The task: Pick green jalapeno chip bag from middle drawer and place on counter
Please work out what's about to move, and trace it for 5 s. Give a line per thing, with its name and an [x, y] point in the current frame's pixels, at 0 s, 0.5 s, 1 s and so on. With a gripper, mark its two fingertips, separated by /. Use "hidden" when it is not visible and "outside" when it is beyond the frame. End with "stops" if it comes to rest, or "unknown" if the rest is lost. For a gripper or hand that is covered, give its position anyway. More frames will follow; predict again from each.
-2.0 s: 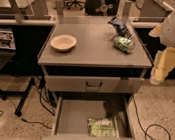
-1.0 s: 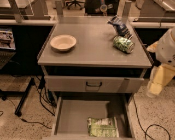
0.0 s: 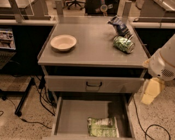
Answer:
robot gripper with yellow fingers: [144, 105]/[143, 65] [134, 112]/[135, 76] [124, 118]/[128, 88] [122, 119]/[126, 91] [113, 122]/[118, 98] [106, 125]/[112, 103] [108, 126]/[113, 104] [109, 126]/[114, 107] [108, 127]/[114, 108] [107, 128]/[112, 110] [104, 129]/[110, 112]

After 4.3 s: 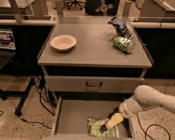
robot gripper with yellow fingers: [108, 127]/[113, 109] [105, 129]/[110, 111] [102, 131]/[108, 114] [99, 132]/[105, 117] [98, 133]/[104, 118] [97, 133]/[103, 118] [97, 133]/[103, 118] [97, 134]/[103, 119] [97, 135]/[104, 120] [98, 136]/[104, 121] [97, 135]/[103, 122]

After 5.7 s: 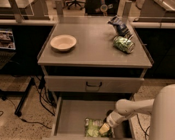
green jalapeno chip bag: [100, 128] [104, 127] [105, 127] [105, 127] [105, 127] [104, 128] [102, 130] [102, 129] [101, 128] [100, 121] [98, 113]
robot gripper with yellow fingers: [98, 134]/[101, 126] [98, 136]/[103, 122] [97, 136]/[103, 121] [96, 136]/[102, 121] [96, 135]/[101, 122] [98, 133]/[100, 125] [99, 131]/[100, 128] [99, 129]/[99, 127] [99, 128]/[99, 126] [98, 119]/[98, 117] [97, 111]/[98, 109]

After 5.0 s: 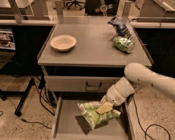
green jalapeno chip bag: [98, 113] [95, 105] [94, 99] [92, 87] [89, 69] [85, 51] [82, 40] [83, 23] [85, 15] [89, 23] [90, 30]
robot gripper with yellow fingers: [97, 111]/[98, 109] [95, 103]/[96, 100] [94, 96]/[95, 93] [92, 84]/[93, 81] [89, 66]/[91, 62] [87, 48]/[89, 44] [83, 38]/[86, 33] [83, 21]/[85, 17] [83, 13]/[85, 10] [87, 21]/[88, 18] [88, 28]/[90, 25]

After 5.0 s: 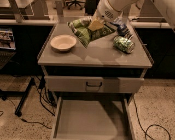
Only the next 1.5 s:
green jalapeno chip bag: [90, 30] [90, 35] [90, 40] [90, 45]
robot gripper with yellow fingers: [88, 28]/[90, 25] [88, 33]/[89, 30] [87, 38]/[89, 33] [85, 43]/[89, 34]

